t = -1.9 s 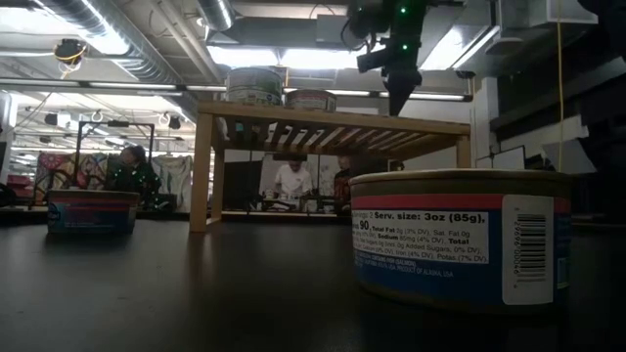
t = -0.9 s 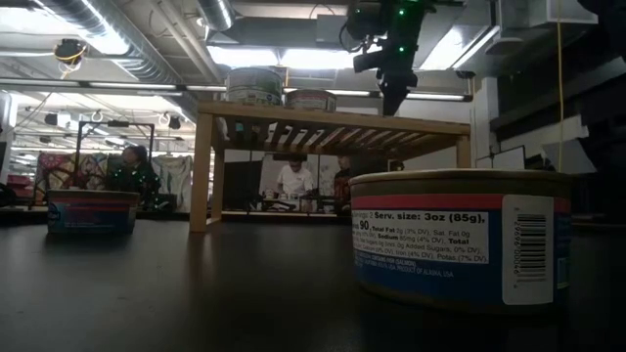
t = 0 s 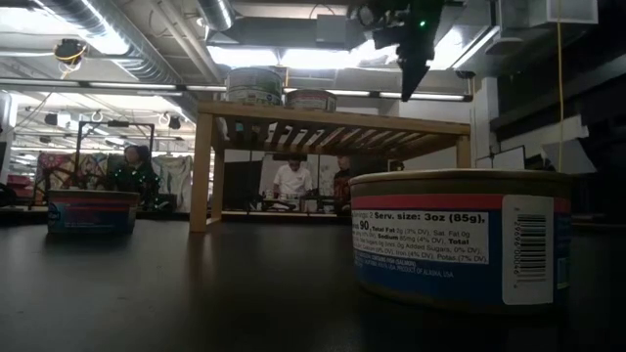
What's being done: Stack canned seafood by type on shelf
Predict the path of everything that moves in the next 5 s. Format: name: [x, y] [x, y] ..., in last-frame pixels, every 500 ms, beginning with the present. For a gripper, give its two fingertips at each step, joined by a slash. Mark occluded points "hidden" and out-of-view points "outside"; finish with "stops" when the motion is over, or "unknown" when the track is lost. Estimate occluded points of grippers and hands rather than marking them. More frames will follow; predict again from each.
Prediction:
blue and pink salmon can: [93, 212] [93, 212] [93, 212] [93, 212] [93, 212] [95, 212] [97, 212] [104, 212] [117, 210] [131, 205] [182, 185]
left gripper: outside outside outside [143, 51]/[150, 51] [100, 132]/[121, 135] [90, 167]/[109, 168] [88, 190]/[101, 188] [92, 202]/[100, 198] [104, 197]/[112, 194] [117, 187]/[123, 184] [170, 135]/[178, 132]
right gripper: [402, 101]/[407, 101] [395, 65]/[401, 65] [363, 29]/[370, 29] [359, 26]/[366, 26] [375, 28]/[383, 27] [380, 63]/[387, 64] [381, 105]/[388, 110] [373, 129]/[380, 135] [352, 126]/[360, 129] [327, 107]/[332, 111] [320, 97]/[325, 103]

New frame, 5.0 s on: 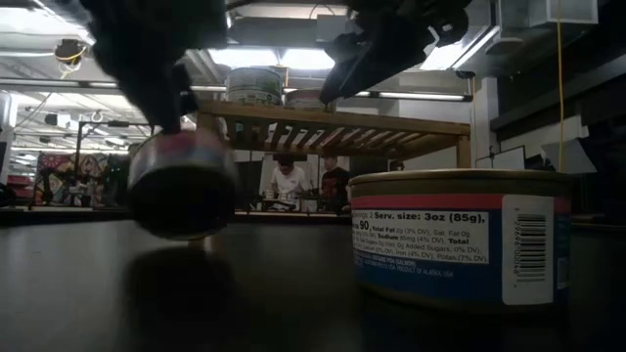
blue and pink salmon can: [182, 185] [248, 135] [272, 128] [299, 112] [309, 100] [315, 95] [317, 83] [318, 71] [320, 54] [326, 35] [320, 72]
left gripper: [170, 135]/[178, 132] [229, 86]/[239, 78] [254, 82]/[265, 74] [279, 66]/[289, 59] [290, 54]/[299, 48] [291, 51]/[301, 44] [265, 43]/[278, 33] [238, 36]/[255, 22] [217, 29]/[237, 14] outside outside
right gripper: [320, 97]/[325, 103] [310, 84]/[317, 91] [302, 61]/[308, 69] [299, 54]/[307, 64] [308, 49]/[327, 65] [313, 46]/[337, 66] [315, 37]/[334, 57] [317, 29]/[331, 49] [319, 17]/[329, 36] [323, 10]/[328, 24] [322, 50]/[307, 81]

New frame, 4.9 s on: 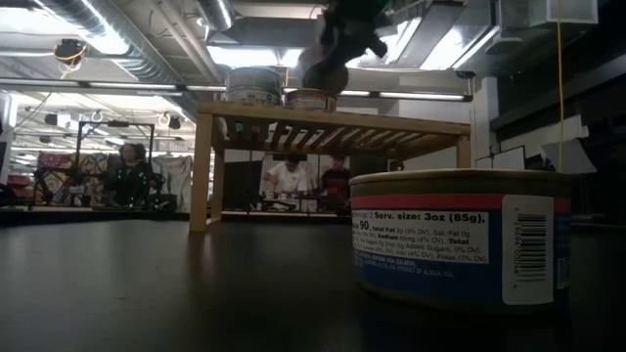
left gripper: outside outside outside outside outside outside outside [242, 29]/[251, 24] [298, 24]/[335, 15] [328, 140]/[378, 120] [354, 210]/[403, 168]
right gripper: [324, 49]/[308, 80] [316, 53]/[301, 86] [313, 54]/[310, 84] [313, 55]/[319, 84] [315, 56]/[324, 82] [312, 52]/[326, 67] [308, 15]/[321, 22] outside outside [474, 27]/[484, 37] [464, 22]/[474, 32]

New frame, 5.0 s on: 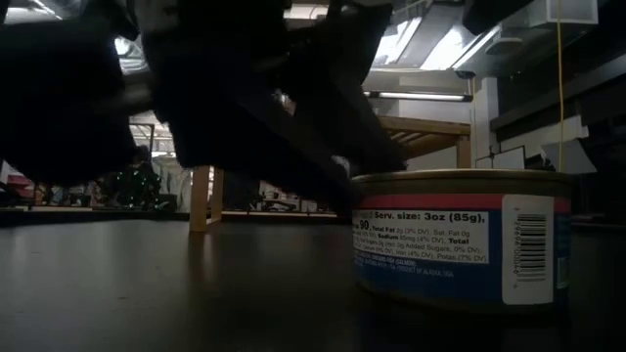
blue and pink salmon can: [461, 241] [427, 236] [415, 215] [403, 195] [398, 187] [398, 188] [396, 186] [392, 184] [393, 176] [396, 154] [386, 122]
left gripper: [354, 210]/[403, 168] [371, 203]/[384, 181] [385, 169]/[390, 157] [398, 134]/[396, 133] [406, 121]/[400, 124] [408, 123]/[402, 126] [409, 123]/[402, 126] [410, 121]/[402, 124] [404, 94]/[393, 93] [389, 52]/[381, 44] outside
right gripper: [464, 22]/[474, 32] [463, 22]/[473, 31] [452, 51]/[482, 74] [441, 81]/[491, 116] [429, 96]/[477, 139] [426, 117]/[458, 169] [422, 129]/[444, 186] [416, 128]/[430, 186] [418, 120]/[430, 179] [418, 101]/[432, 158] [401, 76]/[413, 126]

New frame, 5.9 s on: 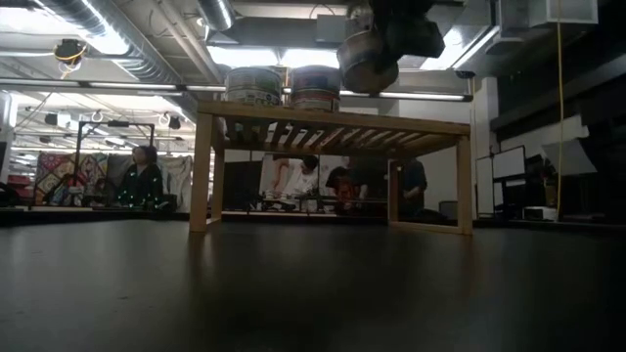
blue and pink salmon can: [368, 64] [402, 71] [385, 95] [373, 101] [370, 102] stops
right gripper: [371, 31]/[378, 68] [407, 47]/[410, 80] [391, 73]/[394, 105] [378, 85]/[381, 113] [374, 87]/[379, 115] [363, 85]/[368, 111] [362, 69]/[365, 88] outside outside [201, 3]/[194, 18] [178, 6]/[183, 22]

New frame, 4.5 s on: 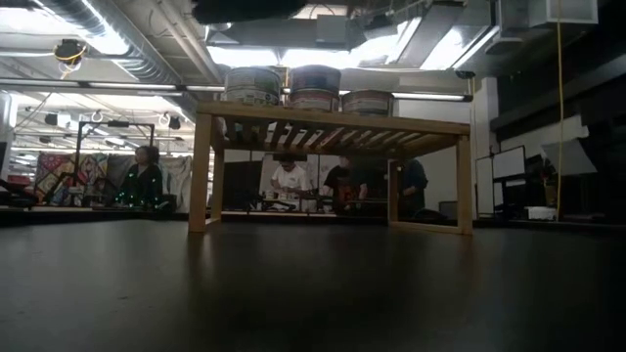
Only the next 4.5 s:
blue Wild Planet can: hidden hidden hidden [0, 152] [6, 148] [33, 142] [65, 136] [70, 132] [84, 116] [90, 103]
blue can with barcode: hidden hidden hidden hidden [3, 215] [27, 216] [58, 216] stops
left gripper: outside outside outside outside outside outside [37, 102]/[50, 98] [45, 95]/[59, 90] [62, 61]/[76, 57] [67, 36]/[81, 33]
right gripper: [201, 3]/[194, 18] [178, 6]/[183, 22] [158, 8]/[174, 26] [129, 17]/[119, 38] [94, 54]/[75, 101] [99, 77]/[90, 136] [114, 95]/[118, 161] [110, 90]/[111, 160] [143, 83]/[125, 169] [158, 66]/[135, 153]

